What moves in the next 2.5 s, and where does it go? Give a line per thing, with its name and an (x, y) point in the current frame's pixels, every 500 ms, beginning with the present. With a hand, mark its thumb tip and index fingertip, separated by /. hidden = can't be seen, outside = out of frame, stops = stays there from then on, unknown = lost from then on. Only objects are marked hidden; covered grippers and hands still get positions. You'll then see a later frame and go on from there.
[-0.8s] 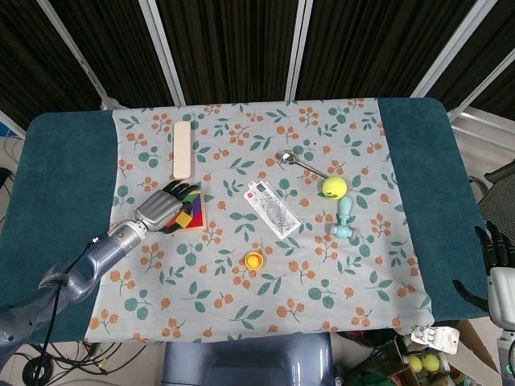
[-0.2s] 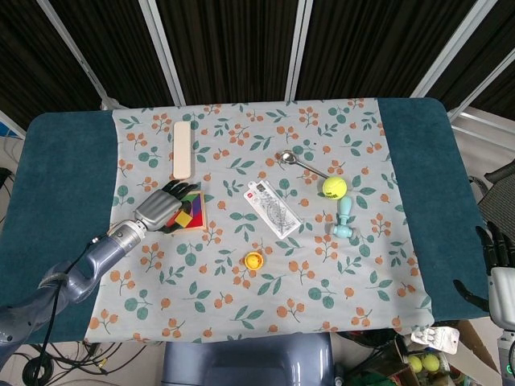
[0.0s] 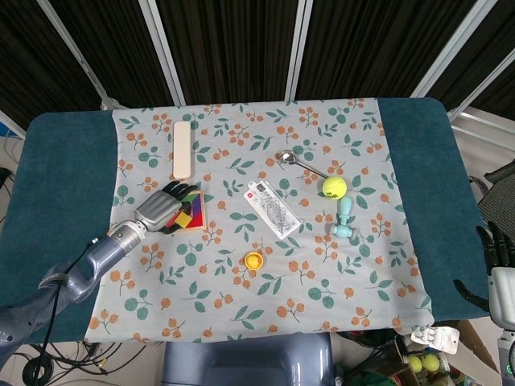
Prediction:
left hand: (180, 225)/(189, 211) (180, 225)/(190, 211) (181, 222)/(194, 203) (177, 220)/(192, 193) (145, 228)/(154, 186) (88, 253)/(80, 203)
right hand: (455, 280)/(477, 227) (455, 280)/(477, 227) (455, 279)/(478, 226) (455, 279)/(478, 226) (453, 280)/(474, 227) (447, 283)/(465, 229)

